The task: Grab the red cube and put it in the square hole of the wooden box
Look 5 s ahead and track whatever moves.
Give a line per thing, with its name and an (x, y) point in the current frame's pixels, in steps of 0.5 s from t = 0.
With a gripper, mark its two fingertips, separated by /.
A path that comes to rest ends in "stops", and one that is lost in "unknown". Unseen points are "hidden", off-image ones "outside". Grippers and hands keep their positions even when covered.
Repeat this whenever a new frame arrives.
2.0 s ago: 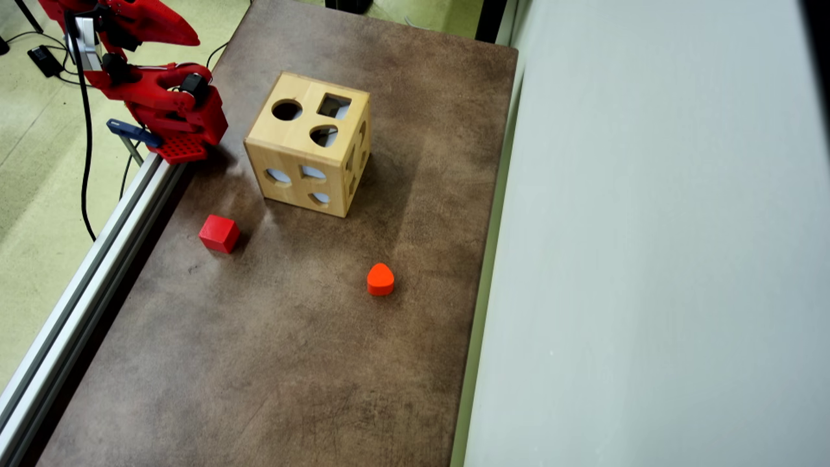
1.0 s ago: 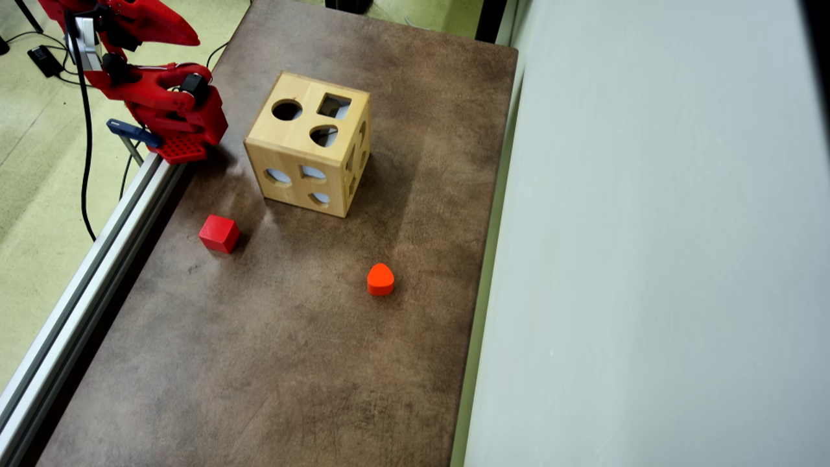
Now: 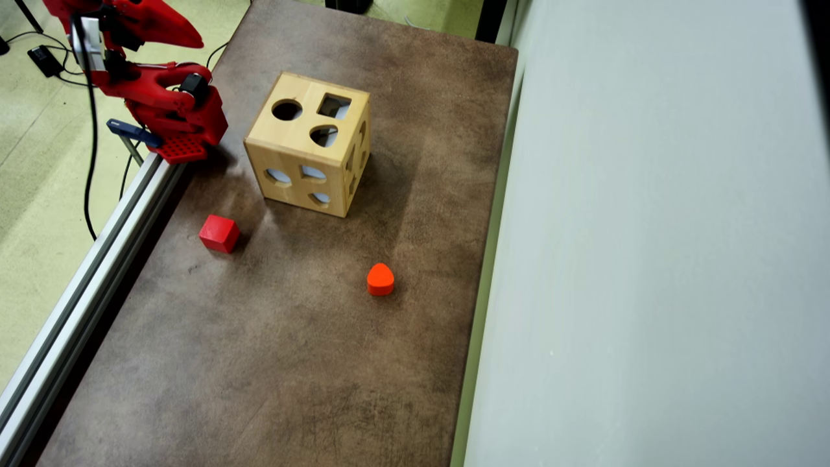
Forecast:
gripper: (209, 52)/(209, 51) (238, 64)/(238, 64) (201, 125)/(201, 125) (184, 182)/(185, 183) (186, 201)/(197, 204) (193, 216)/(213, 222) (195, 222)/(216, 228) (197, 216)/(224, 225) (191, 216)/(226, 230) stops

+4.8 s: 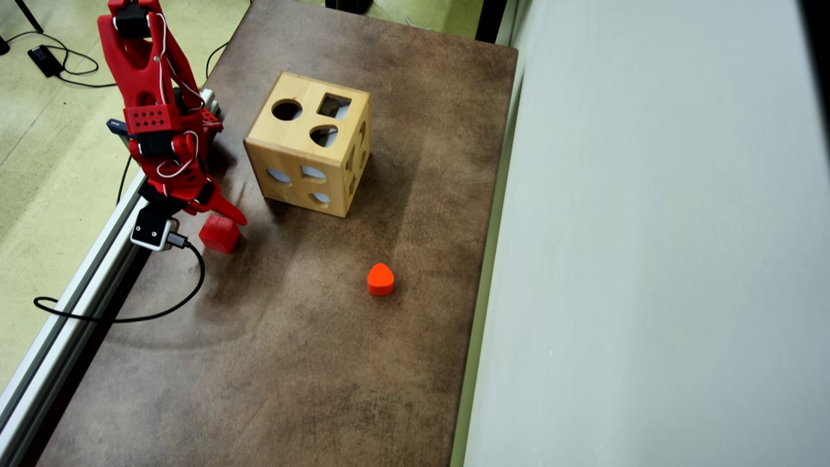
red cube: (219, 233) (219, 233) (219, 233) (219, 233) (219, 233) (211, 232) (209, 234) (207, 237) (227, 203) (263, 145) (298, 88)
gripper: (195, 211)/(231, 226) (189, 223)/(223, 240) (198, 222)/(232, 237) (198, 223)/(232, 238) (199, 223)/(233, 238) (198, 228)/(216, 235) (198, 228)/(215, 235) (196, 231)/(212, 238) (185, 223)/(198, 232) (240, 153)/(255, 158) (287, 86)/(303, 86)

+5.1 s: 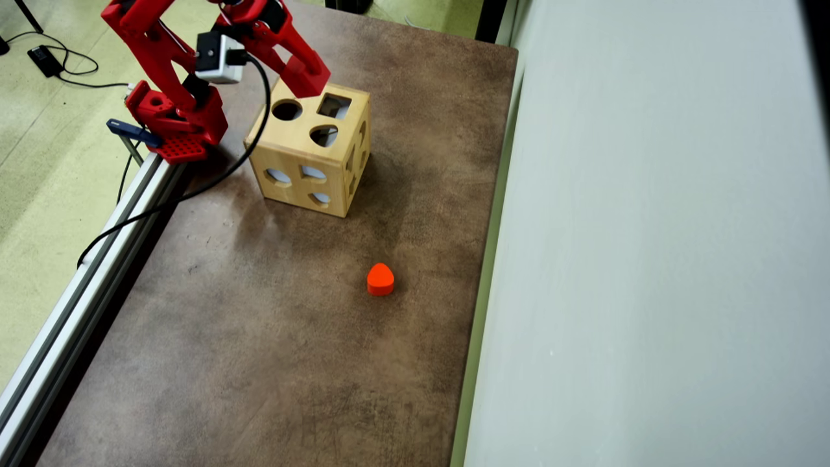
red cube: (305, 77) (320, 97) (324, 93) (328, 88) (329, 91) stops
gripper: (292, 85)/(308, 86) (303, 103)/(321, 107) (310, 96)/(328, 99) (313, 91)/(332, 94) (314, 95)/(333, 99) stops

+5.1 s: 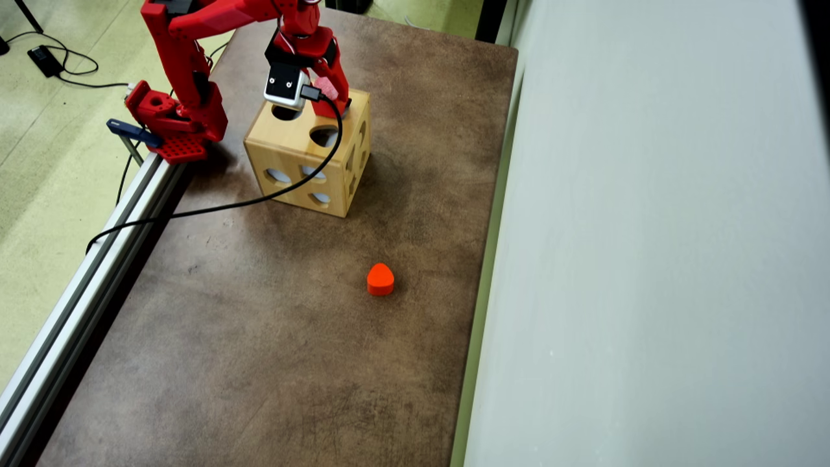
gripper: (313, 99)/(331, 105) (319, 101)/(337, 106) (321, 97)/(339, 101) (314, 101)/(332, 107) (314, 102)/(332, 107) (309, 97)/(333, 102) (265, 34)/(271, 29) (212, 42)/(212, 40) (206, 48)/(206, 46) stops

